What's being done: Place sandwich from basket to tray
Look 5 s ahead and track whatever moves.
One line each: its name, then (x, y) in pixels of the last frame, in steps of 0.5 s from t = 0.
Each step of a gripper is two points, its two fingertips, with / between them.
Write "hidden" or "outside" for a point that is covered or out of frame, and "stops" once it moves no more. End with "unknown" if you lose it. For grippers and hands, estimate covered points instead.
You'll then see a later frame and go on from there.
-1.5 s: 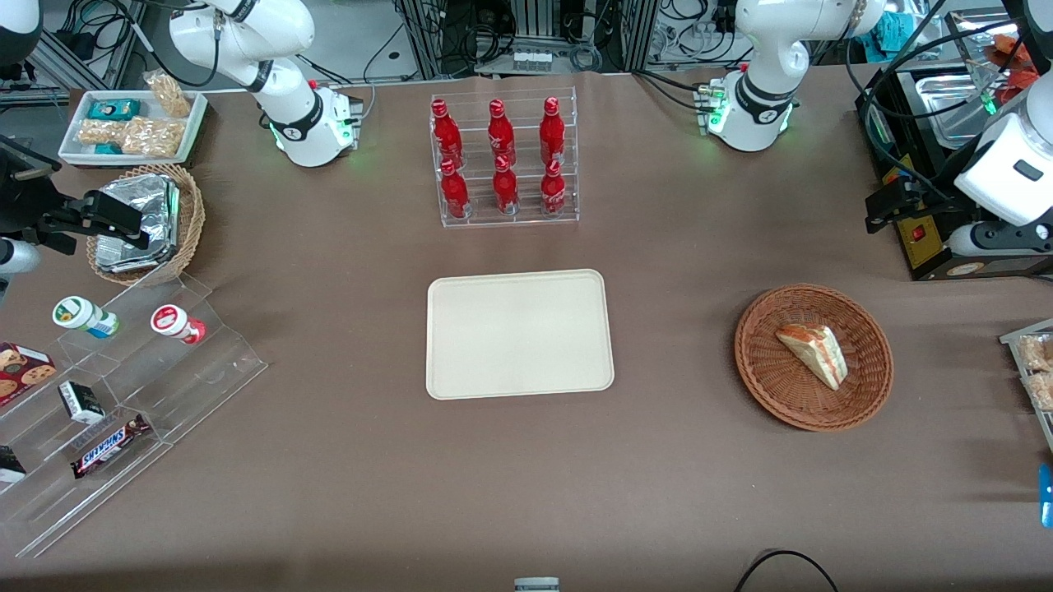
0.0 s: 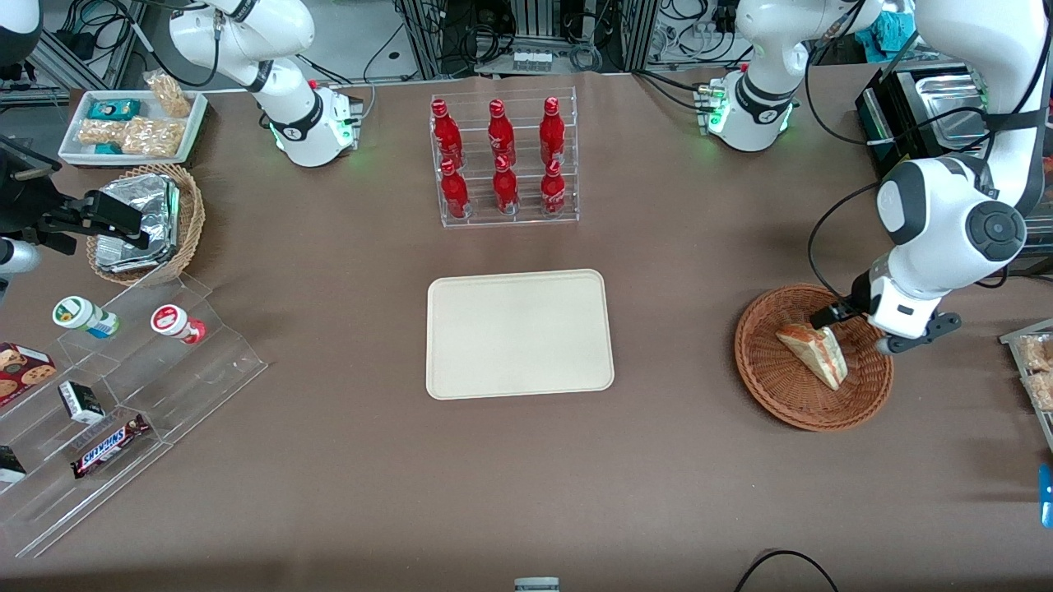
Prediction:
wedge sandwich: (814, 354) (814, 354) (814, 354) (819, 345) (685, 349) (569, 345) (530, 340) (521, 336) (512, 332) stops
right gripper: (814, 324)/(826, 312) (809, 358)/(826, 339) (809, 356)/(827, 341) (813, 340)/(832, 330) (673, 348)/(698, 346) (557, 345)/(581, 345) (518, 339)/(542, 339) (508, 334)/(533, 334) (500, 329)/(526, 329) (561, 334)/(588, 333) (622, 339)/(651, 336)

